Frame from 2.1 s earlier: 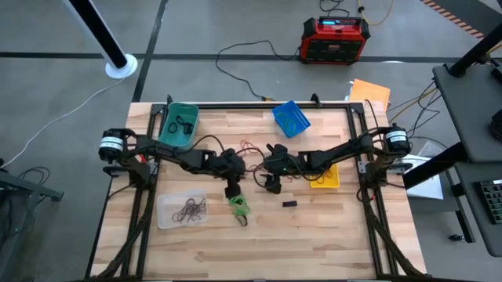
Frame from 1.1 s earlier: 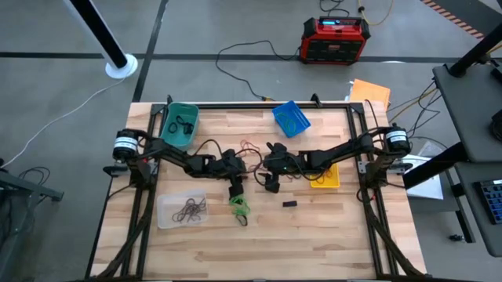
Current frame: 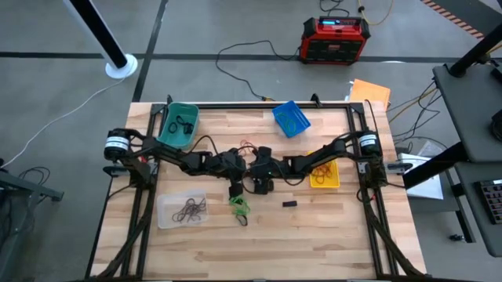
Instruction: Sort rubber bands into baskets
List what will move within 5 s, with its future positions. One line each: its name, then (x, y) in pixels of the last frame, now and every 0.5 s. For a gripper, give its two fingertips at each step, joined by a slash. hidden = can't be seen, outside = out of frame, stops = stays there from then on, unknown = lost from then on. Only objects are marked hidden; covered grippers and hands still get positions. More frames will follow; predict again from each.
red rubber band: (249, 172) hidden hidden hidden hidden (315, 170) (312, 168) (312, 168) (314, 167) hidden hidden
robot's left gripper: (251, 176)/(251, 176) (250, 172)/(251, 175) (245, 163)/(246, 170) (245, 165)/(246, 172) stops
robot's right gripper: (247, 174)/(248, 165) (249, 170)/(249, 170) (266, 170)/(266, 170) (310, 164)/(310, 163) (318, 161)/(320, 158) (302, 161)/(306, 154) (299, 168)/(298, 159) (301, 166)/(300, 158) (301, 162)/(300, 156) (300, 160)/(300, 160) (314, 155)/(314, 155)

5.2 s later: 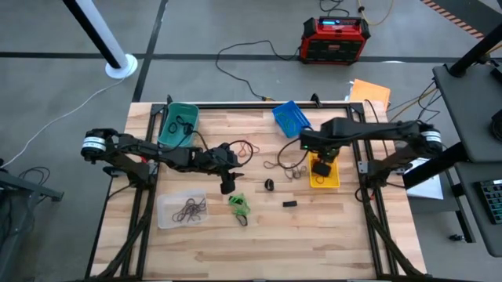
robot's left gripper: (243, 167)/(244, 174) (242, 167)/(244, 174) (245, 166)/(246, 173) (246, 166)/(247, 173) (253, 167)/(254, 174) (268, 177)/(268, 184) (264, 179)/(264, 186) (267, 178)/(268, 185) (266, 180)/(268, 187) stops
robot's right gripper: (326, 157)/(326, 157) (330, 161)/(331, 158) (302, 158)/(305, 151) (271, 166)/(272, 159) (276, 164)/(277, 157) (280, 164)/(281, 157) stops

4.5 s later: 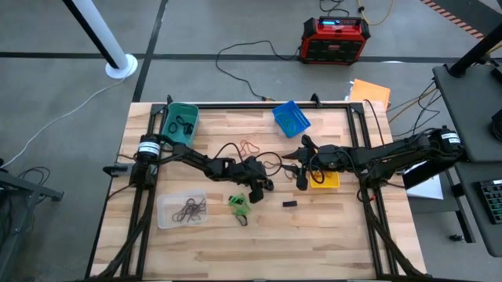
wide black rubber band: (269, 185) (267, 186) (260, 178) hidden hidden hidden hidden hidden hidden (184, 121) (184, 121)
robot's left gripper: (267, 181)/(268, 186) (268, 183)/(268, 184) (265, 175)/(265, 175) (227, 143)/(227, 143) (201, 130)/(201, 130) (170, 121)/(170, 121) (171, 121)/(172, 121) (170, 120)/(175, 122) (189, 134)/(194, 138) (230, 185)/(229, 192) (243, 199)/(242, 205)

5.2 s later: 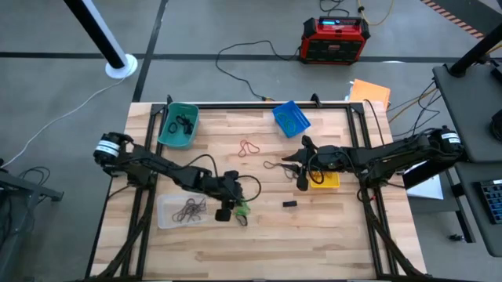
green rubber band: (239, 203) (239, 203) (239, 203) (239, 203) (239, 203) (241, 202) (244, 195) (247, 179) (246, 173) (244, 175) (242, 176)
bunch of green rubber bands: (238, 203) (238, 203) (238, 203) (238, 203) (238, 203) (239, 203) (242, 196) (245, 180) (245, 175) (243, 176) (241, 178)
robot's left gripper: (243, 199)/(242, 205) (246, 197)/(245, 203) (245, 200)/(245, 201) (244, 197)/(244, 197) (244, 197)/(243, 201) (242, 200)/(242, 200) (247, 187)/(247, 187) (247, 169)/(247, 169) (251, 168)/(251, 168) (237, 172)/(238, 176) (236, 180)/(237, 186)
robot's right gripper: (281, 165)/(282, 161) (281, 165)/(281, 161) (281, 165)/(281, 161) (281, 165)/(281, 161) (281, 164)/(281, 161) (281, 164)/(282, 161) (281, 164)/(282, 161) (280, 163)/(280, 159) (265, 168)/(266, 164) (257, 172)/(258, 164) (258, 173)/(260, 164)

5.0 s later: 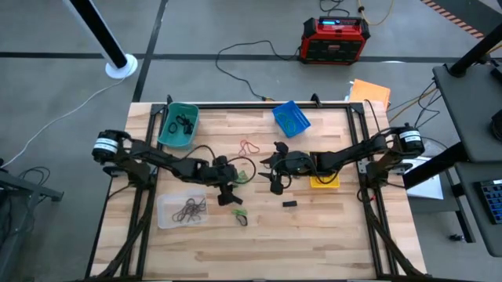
robot's left gripper: (236, 180)/(237, 186) (238, 182)/(239, 187) (241, 179)/(242, 184) (240, 180)/(241, 182) (240, 179)/(240, 179) (242, 175)/(242, 175) (243, 178)/(243, 180) stops

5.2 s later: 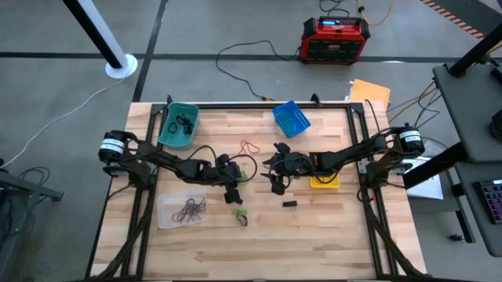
green rubber band: (241, 176) (241, 176) (241, 176) (247, 168) (249, 163) (249, 162) (248, 162) (247, 163) hidden hidden hidden
robot's left gripper: (241, 178)/(242, 181) (242, 180)/(242, 181) (244, 178)/(244, 178) (253, 171)/(253, 171) (254, 168)/(254, 168) (255, 167)/(255, 167) (251, 162)/(251, 162) (249, 160)/(250, 163) (247, 157)/(249, 164) (241, 161)/(244, 167) (241, 161)/(244, 167)
robot's right gripper: (261, 174)/(262, 164) (261, 174)/(262, 164) (261, 174)/(262, 164) (261, 174)/(262, 164) (252, 171)/(253, 161) (244, 169)/(246, 160) (244, 163)/(244, 162) (245, 164)/(245, 164) (258, 155)/(258, 155) (279, 119)/(279, 119) (290, 109)/(290, 109)

